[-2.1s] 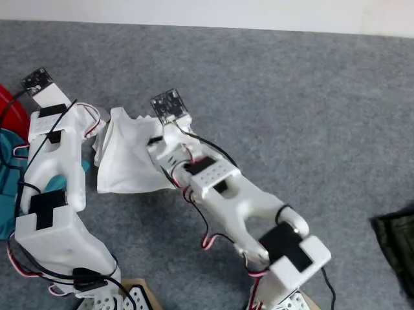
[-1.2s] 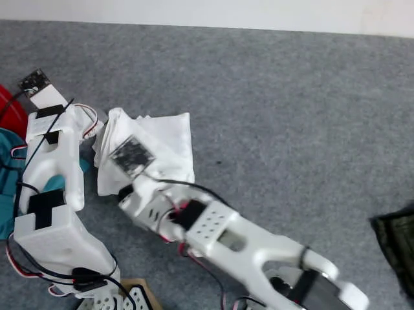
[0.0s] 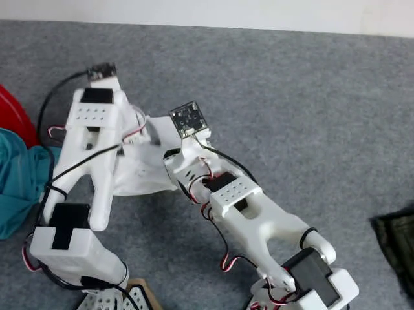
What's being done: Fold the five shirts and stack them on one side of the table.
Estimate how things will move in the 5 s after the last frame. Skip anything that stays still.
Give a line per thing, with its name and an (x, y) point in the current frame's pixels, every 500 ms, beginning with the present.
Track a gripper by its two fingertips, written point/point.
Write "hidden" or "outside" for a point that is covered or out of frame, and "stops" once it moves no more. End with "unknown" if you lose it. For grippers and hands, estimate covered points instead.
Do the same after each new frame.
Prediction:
white shirt: (144, 154) (143, 154) (143, 155) (143, 156) (143, 156) (139, 160) (139, 160) (141, 160) (147, 156) (193, 150) (299, 144)
left gripper: (122, 141)/(129, 139) (106, 149)/(113, 147) (91, 156)/(97, 155) (86, 157)/(91, 156) (115, 147)/(120, 147) (98, 172)/(103, 171) (98, 169)/(103, 168) (97, 167)/(103, 167) (93, 168)/(98, 166) (88, 167)/(93, 165) (88, 165)/(93, 163)
right gripper: (171, 155)/(177, 152) (171, 155)/(177, 152) (171, 155)/(177, 152) (171, 155)/(177, 152) (171, 155)/(177, 152) (171, 156)/(179, 152) (173, 158)/(189, 152) (175, 161)/(190, 155) (185, 155)/(192, 153) (232, 147)/(237, 147) (328, 144)/(333, 146)

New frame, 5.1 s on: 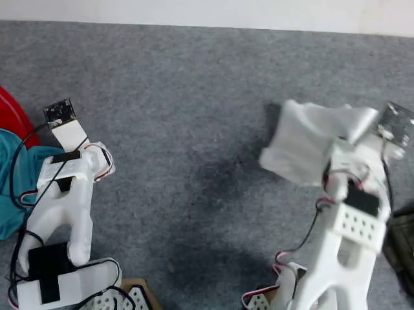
white shirt: (320, 143) (371, 178) (403, 207) (404, 223) (406, 232) (408, 241) (408, 245) (407, 247) stops
left gripper: (88, 165)/(93, 163) (89, 167)/(94, 165) (90, 168)/(95, 166) (90, 169)/(95, 167) (91, 169)/(96, 167) (91, 169)/(96, 167) (70, 172)/(76, 169) (34, 179)/(42, 173) (3, 188)/(14, 176) outside (0, 207)/(3, 191)
right gripper: (347, 143)/(352, 145) (385, 182)/(389, 185) (408, 205)/(412, 209) outside outside outside outside outside (301, 214)/(310, 216) (292, 218)/(300, 219) (292, 218)/(300, 219)

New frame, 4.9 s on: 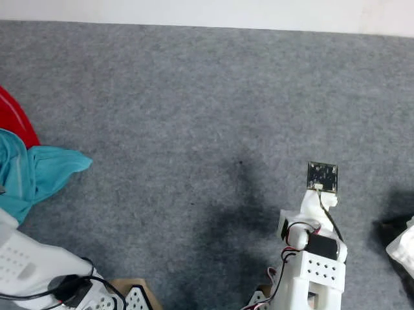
teal printed shirt: (23, 180) (23, 180) (23, 180) (23, 180) (53, 143) (110, 115) (150, 129) (139, 164) (132, 167) (124, 169) (125, 169)
left gripper: (0, 207)/(3, 191) outside outside outside outside (103, 20)/(108, 18) (83, 8)/(89, 6) (59, 124)/(63, 121) (39, 148)/(43, 144) (20, 172)/(23, 168) (19, 174)/(23, 170)
right gripper: (292, 218)/(300, 219) (292, 218)/(300, 219) (293, 218)/(300, 219) (294, 218)/(302, 219) (294, 218)/(301, 219) (293, 218)/(301, 218) (294, 218)/(301, 218) (248, 202)/(267, 198) (214, 188)/(233, 182) (179, 173)/(199, 166) (192, 170)/(201, 167)

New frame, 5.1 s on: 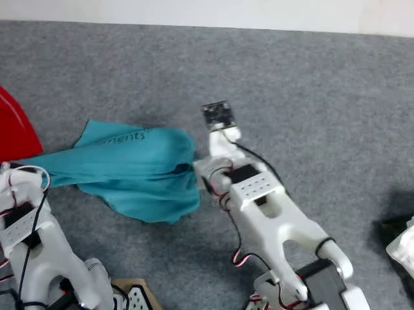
teal printed shirt: (125, 169) (138, 125) (120, 84) (12, 154) (32, 152) (33, 167) (33, 182) (34, 191) stops
left gripper: (20, 174)/(24, 169) (17, 95)/(22, 92) outside outside (3, 56)/(9, 53) outside outside outside outside outside outside
right gripper: (197, 170)/(203, 168) (256, 103)/(262, 102) (338, 54)/(345, 53) (321, 81)/(328, 79) (261, 117)/(270, 114) (201, 145)/(212, 135) (141, 172)/(154, 157) (91, 191)/(105, 172) (76, 203)/(92, 182) (77, 197)/(86, 185) (79, 189)/(84, 184)

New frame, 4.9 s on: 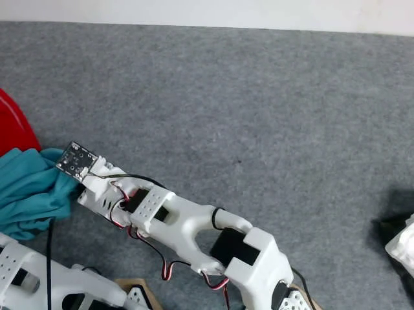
teal printed shirt: (34, 191) (34, 191) (34, 189) (34, 188) (34, 188) (34, 188) (34, 188) (50, 177) (65, 166) (89, 148) (115, 128)
left gripper: outside outside outside outside outside outside outside outside outside (1, 104)/(5, 101) (0, 70)/(3, 67)
right gripper: (78, 189)/(83, 184) (82, 188)/(86, 182) (88, 188)/(93, 180) (94, 181)/(105, 171) (97, 172)/(120, 167) (89, 181)/(110, 176) (78, 187)/(95, 181) (105, 157)/(117, 153) (132, 127)/(140, 124) (164, 87)/(170, 85) (204, 49)/(210, 47)

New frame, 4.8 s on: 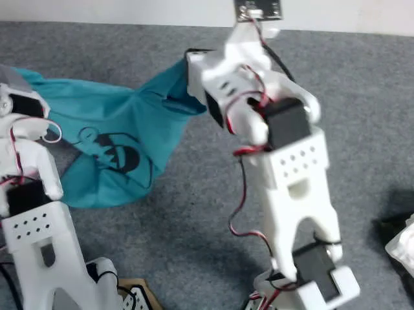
teal printed shirt: (110, 130) (122, 124) (123, 118) (116, 139) (112, 152) (109, 163) (105, 171) (103, 173) (105, 169) stops
left gripper: (0, 70)/(3, 67) outside outside outside outside outside (0, 168)/(4, 165) (0, 184)/(3, 180) stops
right gripper: (188, 54)/(195, 52) (228, 41)/(234, 39) (218, 12)/(224, 9) (164, 25)/(170, 21) (148, 63)/(153, 59) (141, 108)/(146, 104) (128, 140)/(136, 134) (114, 128)/(129, 115) (139, 123)/(156, 112) (145, 135)/(160, 125) (146, 138)/(158, 129)

